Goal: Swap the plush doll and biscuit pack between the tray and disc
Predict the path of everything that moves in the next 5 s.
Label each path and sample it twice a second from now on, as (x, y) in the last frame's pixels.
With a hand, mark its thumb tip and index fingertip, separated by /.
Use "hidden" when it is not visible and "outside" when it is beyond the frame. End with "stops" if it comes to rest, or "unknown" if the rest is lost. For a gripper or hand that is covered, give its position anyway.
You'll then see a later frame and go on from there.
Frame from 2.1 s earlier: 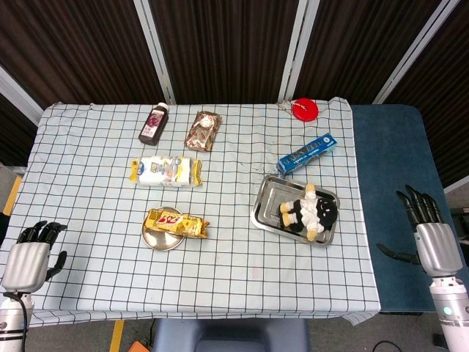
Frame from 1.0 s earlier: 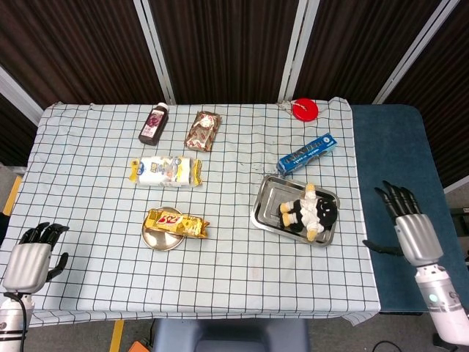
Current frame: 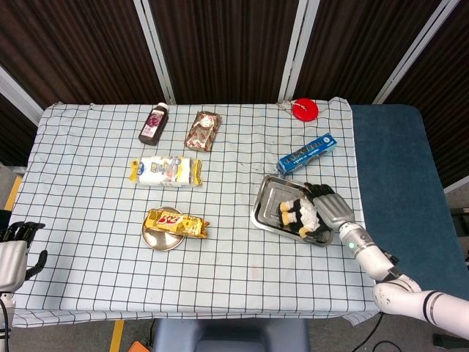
black and white plush doll: (308, 214) (308, 212) (309, 210) (269, 202) (234, 196) (223, 195) (226, 196) stops
left robot hand: (45, 252)/(44, 225) (44, 251)/(42, 225) (44, 250)/(42, 224) (45, 250)/(45, 225) (47, 252)/(47, 226) (48, 252)/(48, 227) (56, 252)/(57, 226) (83, 246)/(87, 217) (129, 238)/(140, 203) (159, 238)/(171, 204) (174, 238)/(186, 207)
right robot hand: (308, 234)/(304, 191) (308, 230)/(304, 191) (310, 224)/(307, 193) (272, 217)/(269, 184) (240, 213)/(233, 177) (246, 218)/(236, 172) (308, 222)/(307, 172) (383, 229)/(403, 178) (394, 231)/(420, 179) (402, 232)/(436, 180) (402, 232)/(437, 179)

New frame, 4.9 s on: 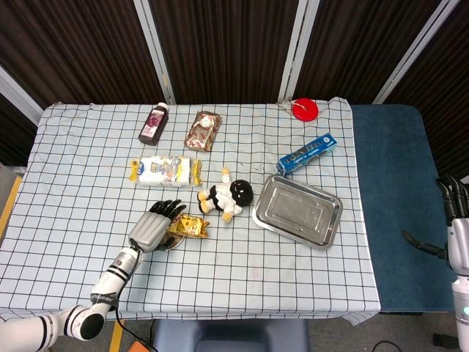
gold biscuit pack: (177, 224) (177, 224) (178, 229) (189, 245) (213, 264) (221, 263) (224, 259) stops
left robot hand: (173, 239)/(185, 206) (177, 237)/(188, 210) (176, 241)/(183, 218) (188, 256)/(193, 233) (211, 276)/(219, 253) (218, 274)/(226, 251) (219, 274)/(234, 241) (201, 253)/(215, 219) (213, 232)/(229, 200) (226, 225)/(241, 193) (228, 217)/(242, 187)
right robot hand: (402, 232)/(437, 180) (402, 231)/(437, 179) (402, 231)/(437, 179) (404, 231)/(443, 181) (410, 233)/(452, 183) (410, 232)/(453, 182) (409, 233)/(450, 183) (407, 235)/(448, 183) (404, 239)/(440, 185) (403, 241)/(437, 187) (398, 243)/(429, 188)

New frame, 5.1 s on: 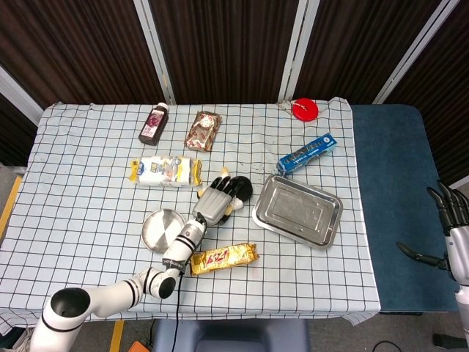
black and white plush doll: (226, 194) (223, 194) (219, 189) (190, 202) (158, 220) (162, 226) stops
left robot hand: (229, 215)/(243, 186) (225, 209)/(231, 184) (221, 204)/(229, 178) (190, 217)/(198, 189) (159, 236)/(166, 206) (162, 244)/(169, 211) (157, 245)/(166, 209) (127, 246)/(134, 210) (88, 254)/(91, 218) (63, 257)/(61, 221) (43, 255)/(36, 218)
right robot hand: (397, 243)/(428, 188) (396, 243)/(425, 188) (393, 243)/(421, 189) (390, 243)/(417, 188) (388, 242)/(413, 188) (388, 241)/(413, 188) (388, 241)/(412, 188) (376, 244)/(394, 191) (333, 252)/(332, 199) (288, 264)/(273, 215) (253, 278)/(230, 234)

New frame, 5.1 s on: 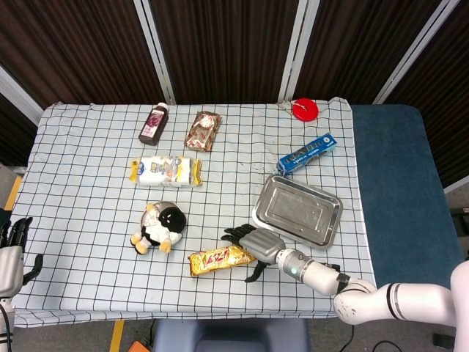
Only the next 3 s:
gold biscuit pack: (224, 259) (224, 259) (226, 248) (248, 218) (291, 205) (299, 214) (300, 218)
left robot hand: (40, 254)/(32, 218) (36, 252)/(26, 215) (39, 253)/(30, 216) (42, 254)/(35, 217) (48, 255)/(42, 219) (51, 256)/(45, 219) (51, 257)/(47, 219)
right robot hand: (246, 281)/(222, 238) (240, 278)/(225, 243) (240, 259)/(234, 232) (262, 232)/(263, 203) (307, 222)/(308, 195) (314, 231)/(313, 191) (339, 232)/(344, 182)

